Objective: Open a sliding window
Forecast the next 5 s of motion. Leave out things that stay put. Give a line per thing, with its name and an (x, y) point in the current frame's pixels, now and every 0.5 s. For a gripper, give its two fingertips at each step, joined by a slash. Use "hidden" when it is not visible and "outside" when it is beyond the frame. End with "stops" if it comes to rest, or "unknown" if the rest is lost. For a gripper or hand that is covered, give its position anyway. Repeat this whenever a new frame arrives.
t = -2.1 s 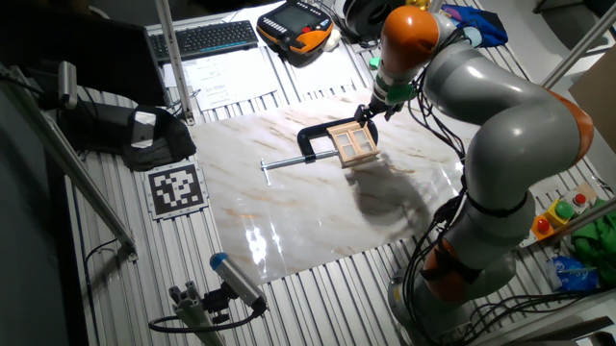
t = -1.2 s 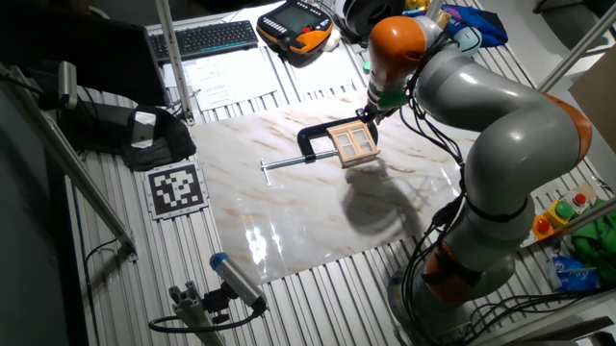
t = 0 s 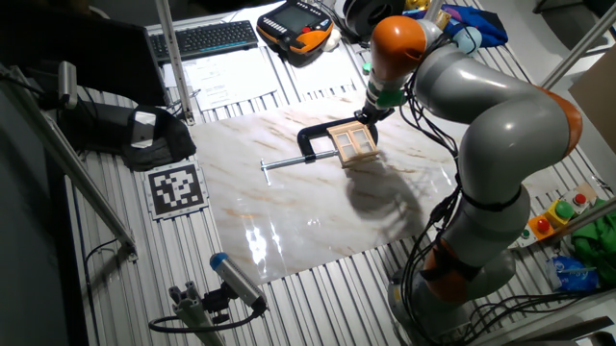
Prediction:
gripper: (369, 126)/(369, 126) (366, 131)/(366, 131) (361, 135)/(361, 135) (358, 139)/(358, 139) (355, 142)/(355, 142) (353, 144)/(353, 144) (352, 146)/(352, 146) stops

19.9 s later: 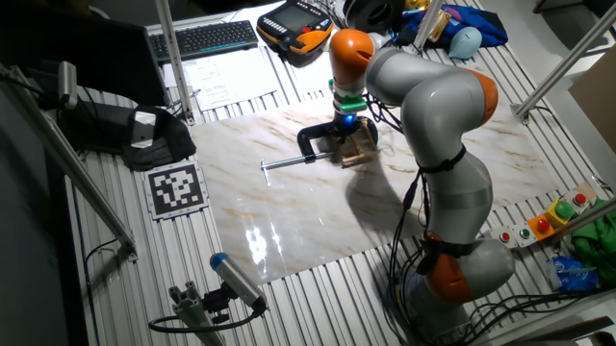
gripper: (341, 141)/(341, 141) (343, 140)/(343, 140) (348, 143)/(348, 143) (349, 148)/(349, 148) (350, 150)/(350, 150) stops

